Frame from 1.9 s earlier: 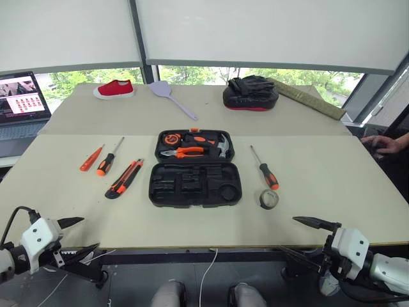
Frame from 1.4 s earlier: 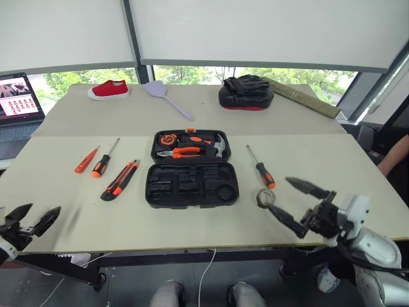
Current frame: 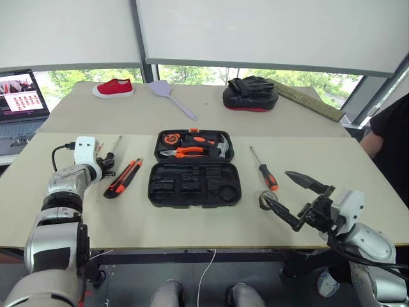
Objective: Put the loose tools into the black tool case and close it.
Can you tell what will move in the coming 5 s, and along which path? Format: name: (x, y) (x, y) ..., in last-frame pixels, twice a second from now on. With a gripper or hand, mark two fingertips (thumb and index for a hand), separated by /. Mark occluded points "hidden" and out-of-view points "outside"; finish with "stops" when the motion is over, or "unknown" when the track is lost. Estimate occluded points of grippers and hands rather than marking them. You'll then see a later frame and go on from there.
black and orange screwdriver: (108, 157) (177, 162) (190, 167) (192, 169) (194, 169) (195, 169) (193, 170) (190, 170) (189, 170) stops
black and orange screwdriver: (264, 169) (266, 169) (267, 169) (268, 169) (268, 169) (268, 169) (267, 169) (265, 167) (268, 155) (224, 161) (197, 171)
left gripper: (97, 165)/(109, 166) (170, 161)/(170, 166) (183, 165)/(183, 170) (186, 167)/(186, 172) (191, 166)/(191, 170) (195, 165)/(194, 168) (170, 156)/(174, 184) (163, 176)/(166, 204) (163, 175)/(168, 202) (147, 169)/(157, 192) (143, 164)/(157, 187)
right gripper: (285, 171)/(263, 195) (289, 169)/(268, 195) (281, 169)/(263, 197) (279, 172)/(262, 199) (278, 173)/(260, 199) (282, 174)/(262, 198) (315, 193)/(291, 204) (298, 167)/(277, 174) (282, 160)/(273, 167) (236, 161)/(233, 168) (212, 167)/(210, 173)

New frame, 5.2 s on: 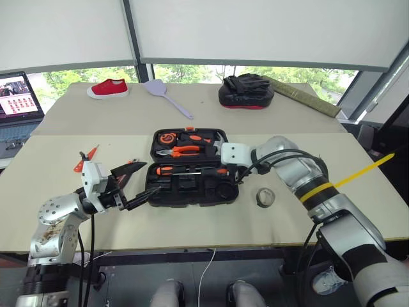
orange voltage tester pen: (86, 159) (84, 160) (85, 160) (84, 161) (85, 160) (91, 157) (83, 159) (95, 159) (146, 157) (174, 178) (177, 174)
left gripper: (147, 162)/(162, 187) (147, 164)/(163, 188) (144, 165)/(159, 188) (117, 176)/(135, 194) (39, 199)/(67, 204) (52, 168)/(76, 168) (75, 162)/(87, 165) (88, 164)/(96, 167) (134, 158)/(136, 166) (161, 174)/(163, 182) (165, 171)/(166, 180)
right gripper: (213, 169)/(212, 175) (204, 151)/(203, 156) (196, 169)/(196, 173) (202, 169)/(200, 176) (237, 164)/(226, 186) (247, 153)/(231, 180) (246, 146)/(229, 174) (253, 150)/(237, 179) (268, 157)/(253, 187) (263, 158)/(250, 189) (263, 164)/(249, 194)
bystander's hand: outside outside (377, 170)/(382, 176) (378, 171)/(386, 180) outside outside (392, 166)/(398, 175) outside outside outside outside

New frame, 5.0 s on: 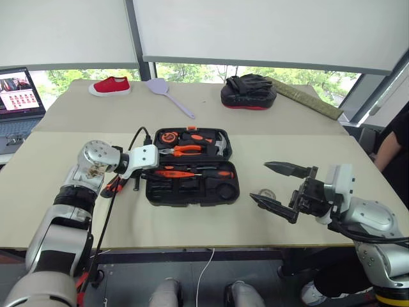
orange voltage tester pen: (177, 174) (173, 178) (173, 179) (174, 181) (174, 181) (172, 181) (173, 181) (174, 181) stops
orange and black utility knife: (120, 178) (119, 178) (119, 178) (120, 178) (120, 178) (117, 179) (117, 180) (119, 179) (117, 174) (156, 179) (182, 190)
left gripper: (165, 171)/(166, 180) (161, 173)/(161, 182) (169, 173)/(168, 179) (178, 173)/(176, 177) (178, 177)/(177, 180) (126, 183)/(133, 189) (68, 185)/(90, 196) (107, 166)/(127, 174) (114, 168)/(128, 172) (150, 176)/(157, 184) (173, 188)/(179, 197)
right gripper: (263, 164)/(249, 194) (263, 165)/(249, 196) (261, 162)/(247, 193) (257, 160)/(243, 191) (251, 161)/(238, 191) (252, 160)/(239, 191) (251, 159)/(238, 192) (243, 157)/(232, 191) (242, 162)/(234, 196) (253, 174)/(246, 209) (259, 178)/(252, 212)

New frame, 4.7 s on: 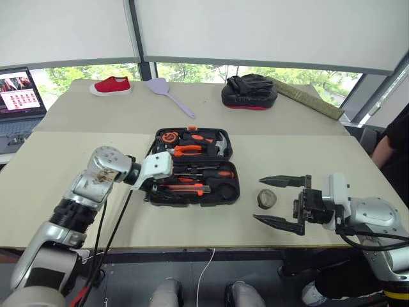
orange and black utility knife: (181, 189) (182, 191) (186, 192) (187, 192) (188, 193) (185, 196) stops
roll of black tape: (267, 199) (268, 199) (269, 200) (270, 200) (270, 200) (267, 201) (267, 202) (264, 200) (267, 202) (269, 203) (238, 195)
left gripper: (171, 187)/(176, 196) (174, 188)/(180, 197) (181, 188)/(187, 196) (188, 187)/(191, 192) (196, 185)/(194, 188) (194, 187)/(193, 190) (184, 186)/(188, 198) (173, 189)/(173, 220) (177, 189)/(179, 220) (179, 189)/(181, 221) (174, 191)/(178, 223)
right gripper: (259, 180)/(253, 216) (260, 176)/(252, 210) (259, 174)/(250, 207) (258, 172)/(248, 205) (256, 171)/(246, 203) (257, 172)/(246, 203) (278, 183)/(265, 211) (318, 210)/(299, 231) (283, 202)/(271, 225) (268, 200)/(260, 213) (234, 194)/(228, 201)
bystander's hand: outside (393, 161)/(387, 167) (392, 154)/(387, 160) (392, 152)/(388, 159) (392, 150)/(389, 158) (398, 155)/(396, 166) outside outside outside (378, 168)/(383, 175) (379, 169)/(384, 176)

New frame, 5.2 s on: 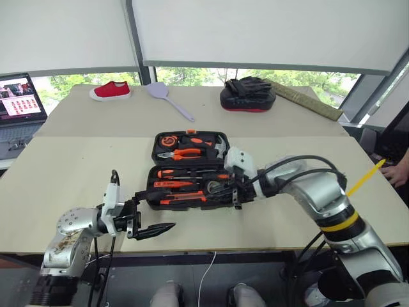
black and orange screwdriver: (187, 173) (184, 173) (184, 173) (185, 173) (183, 174) (192, 182) (199, 195) (200, 198) (200, 198) (201, 198) (199, 193)
black and orange screwdriver: (203, 178) (201, 178) (201, 178) (202, 178) (200, 178) (208, 189) (216, 203) (218, 205) (218, 205) (219, 204) (217, 200)
orange voltage tester pen: (176, 184) (173, 184) (173, 185) (174, 184) (172, 186) (179, 195) (186, 209) (188, 212) (188, 212) (190, 212) (187, 205)
orange and black utility knife: (183, 198) (181, 198) (181, 198) (182, 198) (180, 199) (187, 210) (194, 225) (196, 229) (196, 229) (198, 228) (195, 220)
roll of black tape: (216, 189) (227, 192) (225, 193) (226, 193) (225, 195) (234, 208) (244, 224) (247, 225) (248, 225) (249, 224) (247, 216)
black tool case: (192, 171) (190, 171) (190, 171) (191, 171) (189, 171) (198, 181) (206, 194) (207, 196) (207, 196) (208, 196) (206, 185)
left gripper: (171, 192)/(176, 224) (166, 193)/(173, 223) (163, 189)/(172, 220) (154, 176)/(163, 199) (147, 162)/(147, 166) (159, 170)/(157, 174) (153, 175)/(158, 182) (147, 170)/(159, 178) (181, 169)/(180, 171) (178, 169)/(177, 171) (164, 162)/(163, 166)
right gripper: (212, 189)/(206, 197) (222, 190)/(217, 198) (220, 188)/(217, 199) (224, 175)/(222, 195) (234, 167)/(234, 169) (237, 175)/(238, 179) (251, 183)/(248, 190) (254, 176)/(249, 185) (236, 172)/(237, 176) (240, 171)/(241, 175) (243, 167)/(243, 170)
bystander's hand: (380, 169)/(385, 177) (382, 173)/(386, 182) (383, 175)/(387, 185) (384, 178)/(390, 187) (382, 174)/(386, 185) (383, 174)/(388, 184) (379, 169)/(386, 181) (376, 168)/(385, 181) (380, 170)/(388, 184) (383, 177)/(390, 190) (379, 173)/(388, 187)

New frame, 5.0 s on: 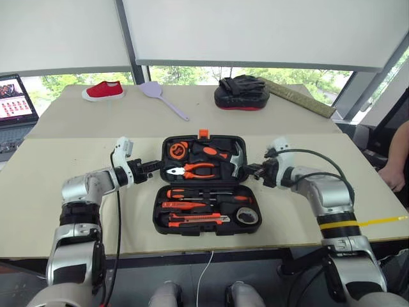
black tool case: (206, 185) (205, 193) (204, 204) (206, 198) (208, 191) (209, 188) (210, 188) (208, 190) stops
left gripper: (164, 162)/(163, 166) (145, 176)/(151, 184) (123, 193)/(137, 208) (130, 189)/(139, 199) (154, 185)/(157, 191) (176, 182)/(176, 187) (208, 173)/(208, 177) (213, 182)/(212, 185) (215, 184)/(214, 187) (212, 183)/(211, 186) (216, 185)/(215, 188)
right gripper: (243, 167)/(243, 170) (252, 177)/(249, 185) (263, 190)/(256, 204) (263, 191)/(258, 202) (246, 196)/(245, 201) (246, 196)/(247, 198) (259, 198)/(261, 201) (241, 205)/(242, 208) (232, 205)/(232, 207) (231, 198)/(231, 201) (220, 193)/(221, 196)
bystander's hand: (379, 173)/(388, 187) (378, 170)/(387, 184) (380, 171)/(389, 183) (377, 170)/(381, 176) (375, 167)/(372, 165) (378, 158)/(370, 155) outside outside outside (367, 164)/(360, 159) (372, 168)/(366, 164)

